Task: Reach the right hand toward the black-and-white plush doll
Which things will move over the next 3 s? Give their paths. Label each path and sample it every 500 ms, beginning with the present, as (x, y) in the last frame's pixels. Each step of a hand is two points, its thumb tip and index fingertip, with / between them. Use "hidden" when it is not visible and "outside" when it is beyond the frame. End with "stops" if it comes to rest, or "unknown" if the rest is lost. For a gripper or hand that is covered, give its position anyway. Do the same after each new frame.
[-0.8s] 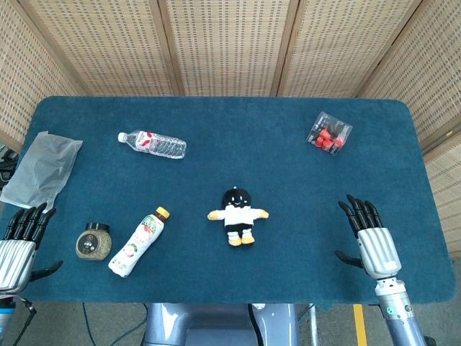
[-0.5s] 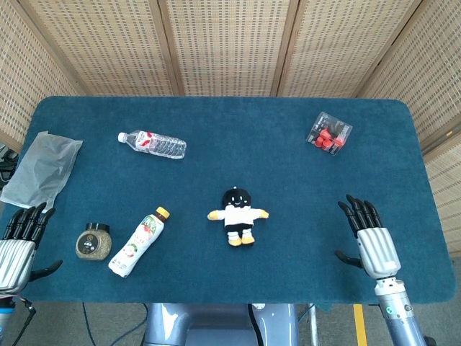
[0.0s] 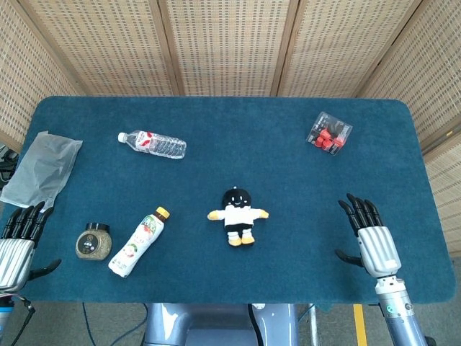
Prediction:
right robot hand: (336, 250)/(339, 200) (326, 245)/(323, 205) (297, 231)/(293, 209) (281, 231)/(276, 209) (273, 226)/(269, 207) (266, 222)/(263, 207) (263, 221)/(260, 207)

